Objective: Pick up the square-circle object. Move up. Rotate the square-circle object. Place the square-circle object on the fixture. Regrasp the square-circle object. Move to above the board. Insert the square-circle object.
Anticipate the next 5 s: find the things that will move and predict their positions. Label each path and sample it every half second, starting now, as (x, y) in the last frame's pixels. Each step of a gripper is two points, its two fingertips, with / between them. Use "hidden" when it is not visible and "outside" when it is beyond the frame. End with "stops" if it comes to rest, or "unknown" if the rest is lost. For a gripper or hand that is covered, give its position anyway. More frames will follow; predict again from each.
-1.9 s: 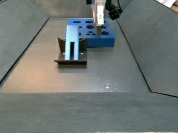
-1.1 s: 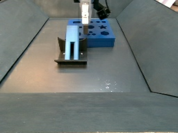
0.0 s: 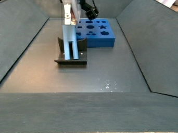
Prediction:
light blue two-pronged square-circle peg: (70, 41) (75, 36) (88, 23) (109, 13) (124, 10) (124, 13) (123, 15) (123, 16) stops
gripper: (73, 34)/(69, 26) (76, 28)/(75, 23) (90, 15)/(90, 8) (108, 4)/outside (125, 0)/outside (123, 1)/outside (124, 0)/outside outside outside outside outside

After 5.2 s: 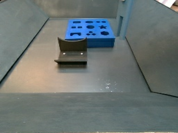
light blue two-pronged square-circle peg: (124, 16) (123, 17) (122, 25) (121, 32) (119, 39) (119, 39) (119, 41) stops
gripper: outside outside (131, 6)/(120, 6) (127, 22)/(117, 22) (125, 29)/(115, 29) (125, 29)/(115, 29) (131, 29)/(109, 29) (131, 29)/(109, 29) (131, 29)/(109, 29) (131, 25)/(109, 25) (136, 12)/(113, 12)

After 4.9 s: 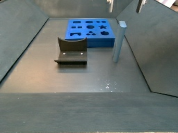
gripper: (136, 12)/(112, 12) (134, 12)/(114, 14) (131, 11)/(117, 15) (127, 10)/(121, 16) (124, 10)/(125, 17) (120, 10)/(129, 17) (116, 10)/(133, 17) (114, 11)/(136, 16) (112, 12)/(137, 15) (112, 13)/(136, 14) (112, 20)/(135, 20)

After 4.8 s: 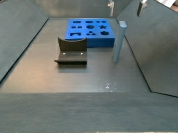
light blue two-pronged square-circle peg: (119, 41) (119, 41) (123, 38) (128, 27) (133, 14) (138, 3) hidden hidden hidden hidden hidden
gripper: (113, 14)/(136, 15) (111, 27)/(132, 27) (116, 31)/(126, 31) (121, 18)/(131, 18) (126, 0)/(138, 0) outside outside outside outside outside outside

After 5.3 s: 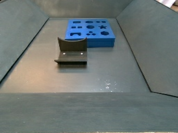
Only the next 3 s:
light blue two-pronged square-circle peg: hidden (100, 0) (99, 0) (99, 2) (101, 6) (103, 8) (103, 9)
gripper: outside outside outside outside outside outside/(109, 1) outside/(109, 2)

